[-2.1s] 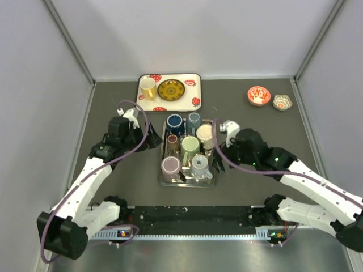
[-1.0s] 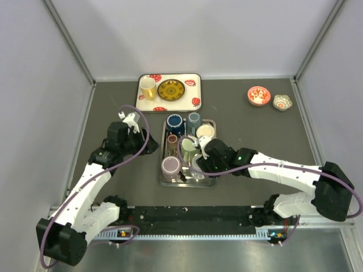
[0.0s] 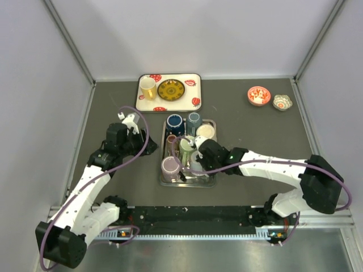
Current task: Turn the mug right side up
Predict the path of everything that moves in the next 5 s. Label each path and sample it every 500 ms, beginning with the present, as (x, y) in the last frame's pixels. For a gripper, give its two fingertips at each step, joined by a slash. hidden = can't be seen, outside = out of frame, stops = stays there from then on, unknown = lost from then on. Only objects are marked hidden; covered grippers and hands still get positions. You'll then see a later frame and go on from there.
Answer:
pale blue footed mug: (199, 164) (200, 153) (197, 125) (194, 117) (194, 116) (195, 112) (197, 110) (182, 106) (146, 102) (133, 121) (134, 120)
robot's left gripper: (149, 147)/(158, 146) (144, 140)/(156, 139) (171, 139)/(174, 141) (185, 138)/(186, 140) (188, 130)/(189, 131) (191, 126)/(191, 126) (193, 124)/(193, 124) (185, 124)/(185, 125) (136, 113)/(138, 112) (130, 132)/(132, 132) (135, 128)/(137, 128)
robot's right gripper: (205, 170)/(206, 169) (207, 160)/(208, 159) (199, 130)/(200, 130) (195, 128)/(195, 128) (195, 127)/(195, 127) (195, 125)/(195, 125) (195, 123)/(195, 123) (191, 139)/(195, 137) (219, 139)/(230, 137) (222, 146)/(233, 145) (221, 148)/(232, 147)

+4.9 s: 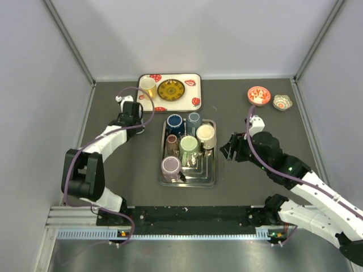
mauve mug with black handle: (171, 169) (171, 169) (171, 169) (171, 169) (171, 169) (171, 169) (171, 168) (177, 166) (185, 151) (193, 126) (188, 121)
robot's left gripper: (135, 128)/(137, 127) (130, 129)/(137, 126) (127, 128)/(146, 122) (131, 149)/(149, 144) (130, 153)/(148, 149) (131, 155)/(148, 150) (131, 155)/(147, 151) (130, 151)/(147, 146) (124, 138)/(140, 132) (164, 141)/(169, 142) (175, 141)/(177, 145)
robot's right gripper: (221, 148)/(232, 147) (218, 149)/(230, 147) (200, 169)/(211, 162) (182, 175)/(190, 165) (177, 175)/(183, 168) (179, 175)/(182, 171) (179, 173)/(180, 172) (182, 172)/(183, 170) (204, 148)/(205, 148) (202, 137)/(202, 137) (195, 132)/(195, 132)

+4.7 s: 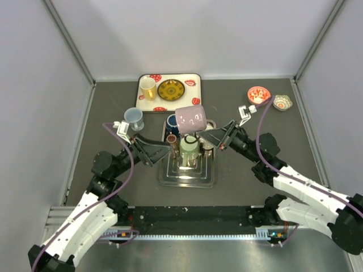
mauve mug with black handle: (191, 121) (186, 121) (187, 117) (190, 114) (193, 114) (179, 116) (136, 116) hidden hidden hidden (112, 120)
robot's left gripper: (170, 143)/(173, 146) (180, 139)/(183, 141) (187, 133)/(188, 134) (190, 128)/(190, 128) (191, 128)/(191, 128) (181, 132)/(182, 132) (129, 127)/(131, 127) (104, 137)/(107, 136) (110, 136)/(112, 135) (114, 129)/(116, 128) (101, 127)/(112, 119)
robot's right gripper: (198, 132)/(198, 132) (194, 131)/(194, 132) (193, 129)/(194, 129) (195, 128)/(195, 128) (196, 130)/(196, 129) (193, 139)/(196, 137) (208, 143)/(215, 140) (217, 146)/(224, 143) (217, 148)/(225, 146) (214, 150)/(222, 147) (213, 149)/(223, 146)

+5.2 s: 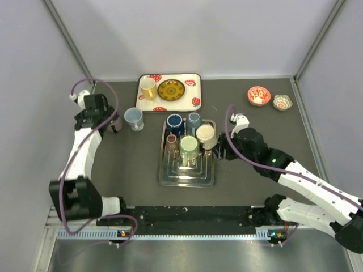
light green mug: (189, 150) (189, 150) (189, 150) (189, 150) (189, 150) (189, 151) (191, 154) (192, 157) (193, 160) (196, 164) (202, 167)
robot's left gripper: (96, 127)/(112, 116) (123, 148)/(141, 140) (121, 157)/(136, 145) (120, 162)/(132, 150) (120, 162)/(131, 152) (122, 162)/(132, 154) (127, 159)/(134, 154) (129, 156)/(136, 151) (131, 154)/(140, 149) (135, 157)/(143, 152) (138, 157)/(147, 153)
robot's right gripper: (212, 149)/(223, 146) (197, 152)/(208, 149) (181, 154)/(193, 152) (182, 155)/(190, 155) (185, 156)/(188, 156) (186, 157)/(188, 157) (195, 162)/(197, 161) (195, 166)/(197, 166) (193, 167)/(194, 167) (192, 169)/(193, 168) (198, 175)/(199, 174)

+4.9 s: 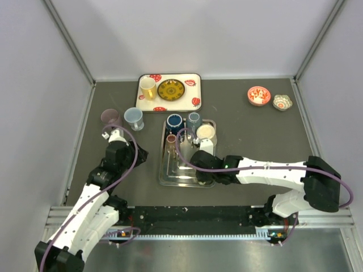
robot's left gripper: (138, 157)/(147, 153) (141, 157)/(149, 153) (141, 158)/(150, 153) (141, 158)/(154, 153) (157, 163)/(173, 163) (173, 166)/(190, 168) (192, 172)/(204, 176) (197, 171)/(209, 175) (199, 173)/(206, 176) (201, 175)/(205, 176) (198, 178)/(199, 178)
robot's right gripper: (198, 174)/(199, 174) (201, 176)/(202, 176) (201, 177)/(203, 177) (202, 180)/(210, 179) (210, 169)/(222, 166) (224, 155)/(238, 154) (225, 156)/(239, 155) (226, 160)/(240, 158) stops

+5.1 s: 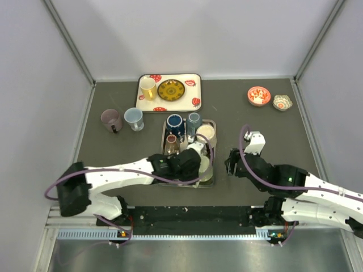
light green mug: (202, 168) (187, 149) (194, 137) (196, 139) (196, 140) (223, 107) (261, 115) (276, 124) (279, 126) stops
robot's left gripper: (196, 178)/(197, 178) (184, 161)/(185, 162) (190, 152)/(191, 153) (193, 156)/(193, 156) (194, 157)/(194, 158) (157, 138)/(166, 141) (147, 144)/(166, 143) (149, 146)/(168, 147) (153, 149)/(172, 150) (161, 151)/(181, 154) (191, 146)/(208, 147)
robot's right gripper: (226, 161)/(240, 159) (214, 166)/(223, 162) (200, 169)/(202, 163) (195, 166)/(195, 159) (194, 161)/(194, 161) (215, 131)/(217, 131) (249, 125)/(250, 126) (269, 137)/(271, 138) (270, 139)/(275, 142) (260, 124)/(270, 129) (235, 142)/(246, 144)

